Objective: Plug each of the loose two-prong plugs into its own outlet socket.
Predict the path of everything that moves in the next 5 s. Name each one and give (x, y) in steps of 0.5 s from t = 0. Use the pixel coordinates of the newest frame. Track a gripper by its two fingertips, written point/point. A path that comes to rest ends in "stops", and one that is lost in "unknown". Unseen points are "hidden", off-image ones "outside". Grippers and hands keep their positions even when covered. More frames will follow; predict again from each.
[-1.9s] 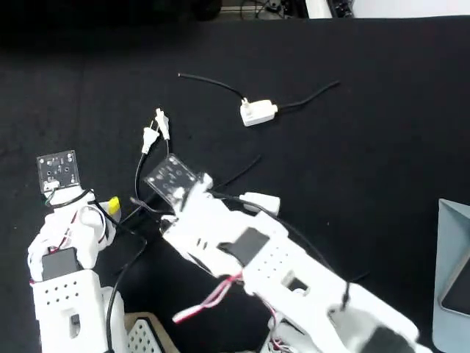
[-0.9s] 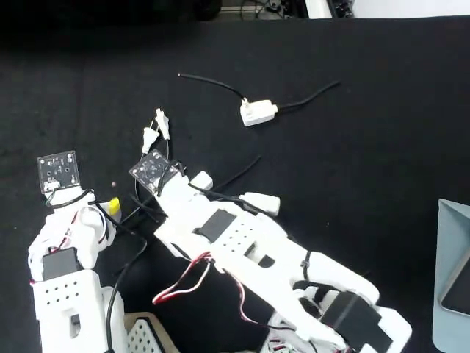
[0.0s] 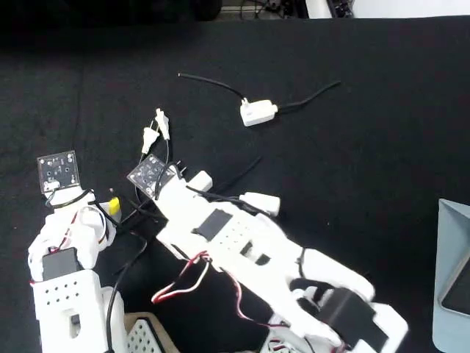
white two-prong plug with black cord: (170, 176) (170, 176) (170, 176) (170, 176) (170, 176) (170, 176) (170, 176) (170, 176) hidden (146, 179) (146, 179)
right gripper: (184, 221)/(192, 212) (209, 186)/(218, 178) (227, 165)/(239, 157) (240, 152)/(256, 145) (253, 140)/(273, 132) (203, 183)/(221, 171) (184, 184)/(200, 172) (166, 190)/(180, 175) (154, 191)/(165, 175) (146, 185)/(154, 174) (147, 185)/(153, 174)

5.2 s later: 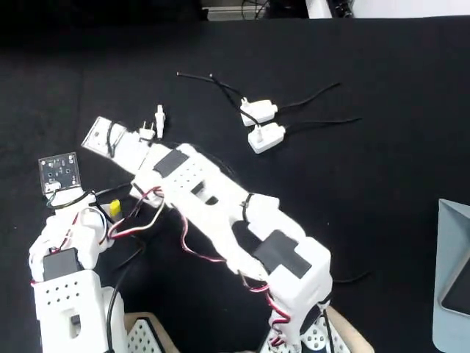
white two-prong plug with black cord: (145, 180) (143, 183) (140, 177) (172, 169) (204, 209) (203, 230) (201, 232) (196, 224) (194, 220) (192, 199) (180, 200)
left gripper: (83, 205)/(117, 201) (76, 207)/(109, 201) (74, 207)/(108, 201) (74, 207)/(108, 201) (74, 207)/(108, 201) (74, 207)/(108, 201) (74, 207)/(108, 201) (74, 207)/(108, 201) (74, 207)/(108, 201) (72, 204)/(106, 197) (85, 183)/(123, 175)
right gripper: (145, 186)/(152, 176) (143, 189)/(150, 178) (140, 183)/(147, 173) (171, 175)/(179, 165) (203, 214)/(211, 205) (202, 234)/(210, 225) (199, 235)/(207, 227) (194, 228)/(202, 220) (193, 225)/(201, 217) (190, 204)/(198, 196) (179, 206)/(187, 197)

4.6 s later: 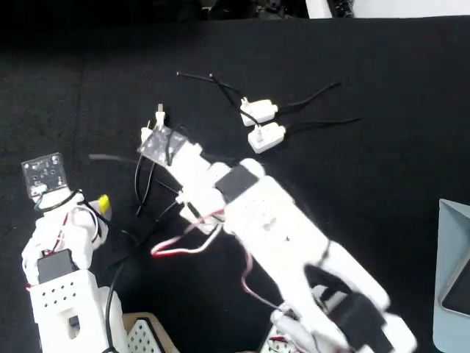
white two-prong plug with black cord: (191, 194) (177, 201) (173, 204) (194, 195) (221, 168) (241, 151) (245, 149) (245, 149) (245, 149) (245, 149) (238, 155)
white outlet socket with black cord: (195, 188) hidden hidden (195, 188) (195, 188) (195, 188) (193, 184) (187, 178) (183, 177) (175, 181) (170, 194)
left gripper: (71, 204)/(106, 196) (89, 178)/(128, 170) (117, 164)/(158, 163) (144, 170)/(184, 183) (146, 180)/(182, 191) (155, 179)/(187, 189) (156, 164)/(187, 170) (155, 159)/(182, 166) (175, 165)/(198, 177) (173, 170)/(193, 178) (158, 183)/(181, 189)
right gripper: (189, 199)/(198, 190) (176, 208)/(185, 199) (172, 212)/(181, 203) (192, 202)/(201, 193) (220, 175)/(230, 168) (240, 158)/(251, 151) (243, 156)/(254, 149) (243, 156)/(254, 149) (243, 156)/(254, 149) (243, 156)/(254, 149) (237, 162)/(248, 155)

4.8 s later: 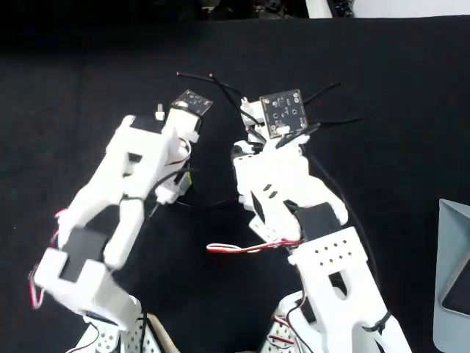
white two-prong plug with black cord: (245, 149) (229, 163) (213, 177) hidden hidden hidden hidden hidden hidden hidden hidden
white outlet socket with black cord: (172, 188) (168, 204) (165, 220) (164, 227) (164, 227) (164, 227) (164, 226) (176, 206) (221, 160) (269, 150) hidden
left gripper: (169, 176)/(190, 184) (140, 192)/(167, 197) (112, 207)/(143, 210) (100, 218)/(133, 219) (98, 225)/(131, 225) (98, 228)/(131, 228) (98, 228)/(131, 228) (98, 228)/(131, 228) (98, 228)/(131, 228) (98, 228)/(131, 228) (92, 229)/(125, 227)
right gripper: (243, 156)/(254, 149) (227, 170)/(238, 163) (212, 184)/(222, 176) (195, 199)/(204, 191) (176, 214)/(185, 206) (169, 220)/(177, 211) (170, 220)/(178, 211) (183, 201)/(191, 193) (229, 157)/(240, 152) (278, 146)/(292, 145) (267, 140)/(287, 136)

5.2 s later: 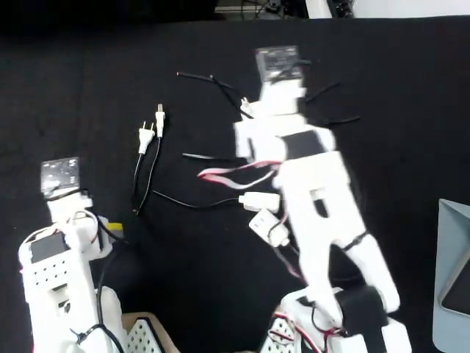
white two-prong plug with black cord: (146, 138) hidden hidden hidden hidden hidden hidden hidden hidden hidden (226, 221)
white two-prong plug with black cord: (160, 121) hidden hidden (160, 121) hidden (125, 121) (125, 145) stops
left gripper: (89, 229)/(122, 227) (83, 228)/(115, 223) (76, 227)/(109, 220) stops
right gripper: (251, 133)/(274, 128) (198, 138)/(219, 131) (145, 143)/(164, 133) (138, 147)/(158, 137) (139, 145)/(154, 138) (140, 143)/(151, 138) (145, 138)/(156, 132) (147, 131)/(157, 125) (196, 165)/(207, 159) (217, 173)/(231, 166) (214, 160)/(233, 150)

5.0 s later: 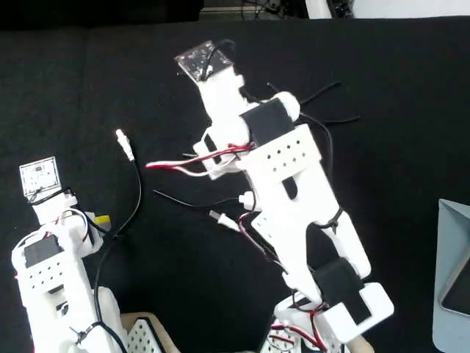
left gripper: (76, 225)/(109, 218) (76, 225)/(109, 218) (76, 225)/(109, 218) (76, 225)/(109, 218) (76, 225)/(109, 218) (76, 225)/(109, 218) (72, 217)/(105, 208) (110, 197)/(145, 203) (184, 205)/(195, 230) (224, 212)/(228, 243) (229, 218)/(233, 240)
right gripper: (214, 160)/(233, 150) (220, 178)/(239, 174) (227, 196)/(246, 197) (225, 208)/(244, 212) (219, 215)/(236, 221) (212, 223)/(229, 230) (226, 200)/(245, 206) (269, 169)/(286, 179) (308, 161)/(324, 174) (323, 160)/(339, 174) (323, 160)/(339, 174)

